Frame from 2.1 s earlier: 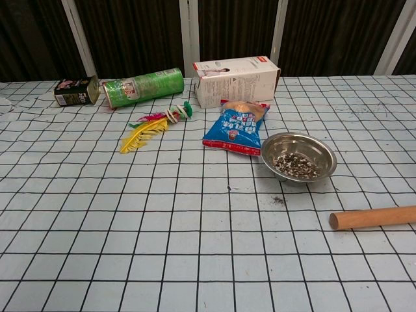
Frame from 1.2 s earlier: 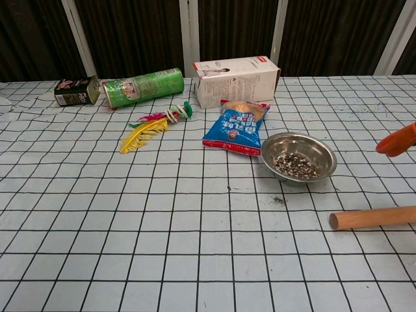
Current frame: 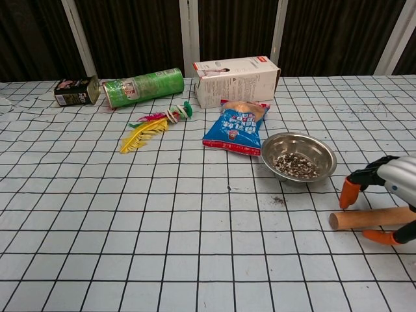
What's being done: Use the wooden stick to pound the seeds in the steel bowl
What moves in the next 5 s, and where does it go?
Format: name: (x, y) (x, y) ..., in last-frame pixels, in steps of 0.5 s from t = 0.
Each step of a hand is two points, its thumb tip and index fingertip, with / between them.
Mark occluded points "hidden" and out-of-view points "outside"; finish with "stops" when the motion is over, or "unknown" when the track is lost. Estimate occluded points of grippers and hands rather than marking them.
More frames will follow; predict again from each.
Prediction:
wooden stick: (393, 216) (394, 218) (394, 219) (394, 220) (394, 222) (392, 221) (389, 197) (408, 110) (404, 75) (370, 67) (334, 74)
five-fingered robot hand: (363, 233)/(343, 207) (357, 234)/(343, 213) (351, 234)/(341, 217) (351, 234)/(342, 218) (351, 233)/(342, 218) (349, 231)/(339, 215) (349, 197)/(340, 180) outside outside outside (358, 10)/(370, 6)

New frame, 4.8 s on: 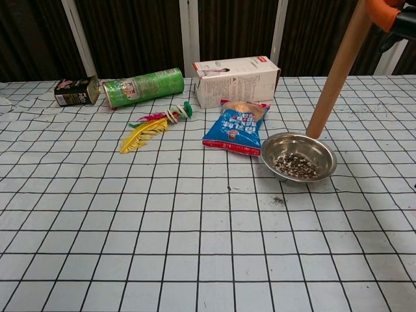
wooden stick: (339, 69) (325, 82) (315, 98) (313, 102) (312, 104) (311, 102) (310, 88) (311, 95) (310, 103) (322, 68) hidden
five-fingered robot hand: (369, 0)/(380, 0) (342, 24)/(355, 15) (326, 47)/(340, 35) (324, 51)/(338, 39) (324, 55)/(339, 43) (323, 53)/(337, 40) (320, 36)/(335, 23) (319, 45)/(334, 31) (317, 56)/(330, 41) (334, 22)/(346, 16) outside

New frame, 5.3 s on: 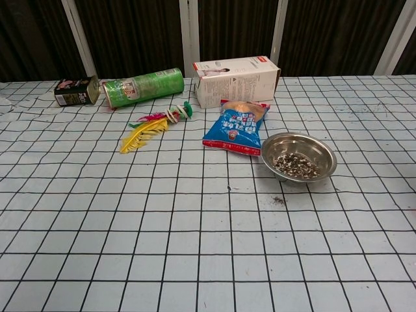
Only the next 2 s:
wooden stick: hidden hidden (407, 192) (403, 196) (398, 201)

